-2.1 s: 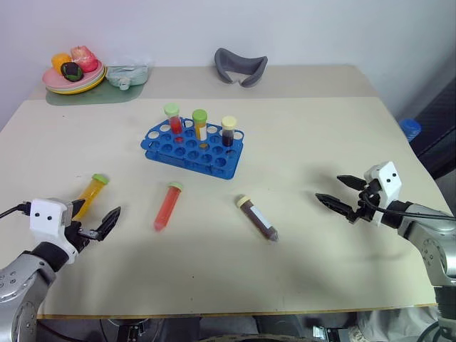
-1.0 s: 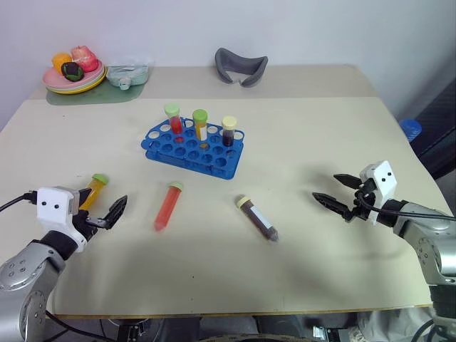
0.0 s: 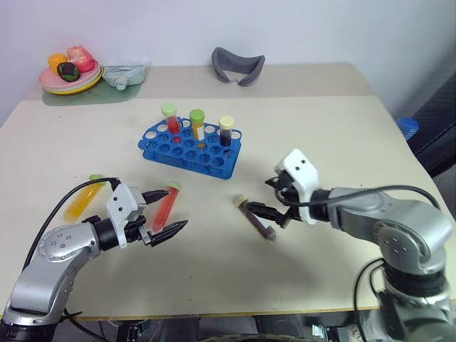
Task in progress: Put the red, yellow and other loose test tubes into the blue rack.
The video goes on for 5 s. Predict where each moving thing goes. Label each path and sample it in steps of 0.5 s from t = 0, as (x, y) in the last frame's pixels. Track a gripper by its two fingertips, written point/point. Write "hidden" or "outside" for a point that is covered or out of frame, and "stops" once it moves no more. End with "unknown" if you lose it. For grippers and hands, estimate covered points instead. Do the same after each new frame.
dark brown test tube with cream cap: (257, 218) (257, 218) (257, 218) (258, 216) (260, 215) (240, 178) (211, 130) (212, 133) (212, 137) (211, 140) (213, 141)
left gripper: (170, 192)/(188, 220) (179, 202)/(196, 234) (185, 205)/(199, 240) (185, 201)/(200, 235) (183, 196)/(200, 229) (169, 190)/(189, 219) (147, 182)/(172, 204) (140, 178)/(169, 196) (142, 178)/(171, 195) (146, 177)/(175, 195) (151, 176)/(179, 193)
right gripper: (265, 182)/(244, 204) (254, 189)/(241, 213) (256, 195)/(241, 213) (257, 198)/(243, 213) (259, 201)/(246, 213) (239, 164)/(224, 175) (211, 112)/(193, 122) (213, 116)/(196, 123) (214, 121)/(197, 127) (213, 124)/(196, 129) (215, 126)/(198, 131)

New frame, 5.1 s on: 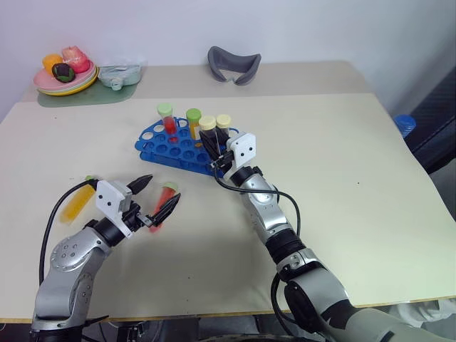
dark brown test tube with cream cap: (214, 142) (215, 145) (217, 148) (218, 152) stops
red test tube with pale green cap: (162, 207) (163, 207) (163, 207) (164, 207) (164, 207) (161, 205) (157, 203) (157, 203) (155, 202) (149, 175) (156, 144)
left gripper: (152, 175)/(180, 193) (155, 176)/(182, 191) (155, 177)/(183, 188) (156, 178)/(184, 186) (148, 197)/(179, 205) (136, 204)/(168, 213) (132, 203)/(163, 212) (141, 197)/(168, 205) (152, 194)/(167, 199) (145, 167)/(161, 172) (149, 136)/(166, 140)
right gripper: (216, 126)/(199, 131) (225, 138)/(208, 153) (234, 155)/(220, 180) (243, 171)/(232, 207) (240, 176)/(230, 212) (237, 177)/(227, 214) (235, 176)/(225, 213) (235, 177)/(224, 214) (235, 178)/(224, 214) (235, 178)/(223, 214) (241, 171)/(227, 205)

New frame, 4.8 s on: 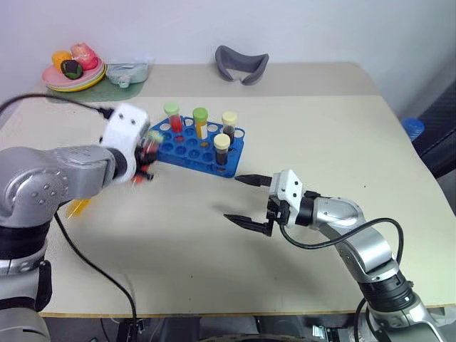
red test tube with pale green cap: (145, 158) (171, 123) (188, 121) (163, 115) (160, 118) (146, 168) (152, 193) (155, 198) (157, 203) stops
left gripper: (141, 151)/(157, 156) (160, 113)/(179, 117) (178, 112)/(197, 114) (152, 105)/(172, 106) (150, 108)/(169, 112) (140, 159)/(157, 164) (130, 182)/(149, 188) (105, 185)/(128, 191) (79, 187)/(108, 193) (75, 190)/(99, 195) (77, 190)/(96, 194)
right gripper: (234, 178)/(223, 214) (251, 160)/(233, 190) (255, 162)/(237, 190) (253, 160)/(235, 189) (253, 160)/(235, 189) (252, 162)/(235, 192) (250, 162)/(233, 192) (250, 164)/(232, 194) stops

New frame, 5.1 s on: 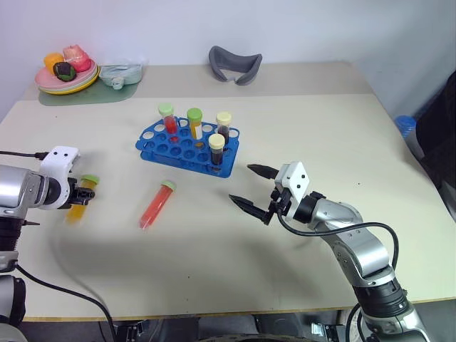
red test tube with pale green cap: (157, 204) (161, 203) (161, 203) hidden hidden hidden (161, 203) (161, 203) (161, 203) (157, 201) (147, 194)
yellow test tube with green cap: (82, 199) (131, 102) (192, 125) (194, 130) (195, 135) (194, 140) (192, 144) stops
left gripper: (78, 190)/(95, 194) (121, 95)/(144, 99) (186, 112)/(204, 117) (189, 118)/(206, 123) (189, 125)/(206, 128) (171, 119)/(196, 128) (149, 111)/(183, 126) (152, 146)/(183, 159) (147, 192)/(177, 203) (151, 196)/(173, 203) (143, 188)/(159, 193)
right gripper: (247, 165)/(229, 194) (249, 161)/(231, 190) (250, 158)/(231, 187) (252, 157)/(233, 186) (253, 157)/(234, 186) (253, 158)/(233, 188) (252, 160)/(233, 190) (250, 160)/(232, 190) (247, 163)/(229, 194) (247, 167)/(229, 197) (248, 167)/(229, 197)

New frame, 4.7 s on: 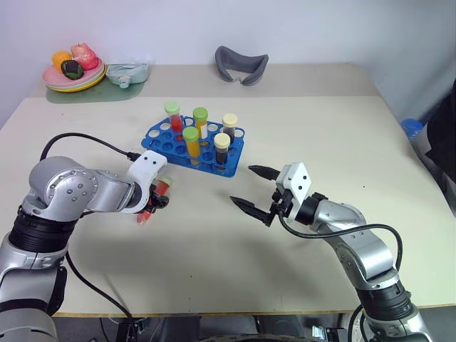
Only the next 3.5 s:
red test tube with pale green cap: (155, 200) (142, 190) (139, 114) (158, 116) (164, 126) (165, 130) (161, 137) (163, 137)
left gripper: (152, 196)/(169, 202) (138, 183)/(153, 188) (129, 106)/(147, 107) (149, 106)/(165, 107) (156, 117)/(171, 119) (156, 124)/(174, 127) (122, 120)/(159, 124) (81, 158)/(117, 172)
right gripper: (248, 167)/(229, 197) (248, 167)/(229, 197) (241, 163)/(223, 194) (243, 162)/(224, 192) (244, 161)/(224, 191) (243, 161)/(224, 192) (246, 161)/(227, 192) (299, 171)/(281, 197)

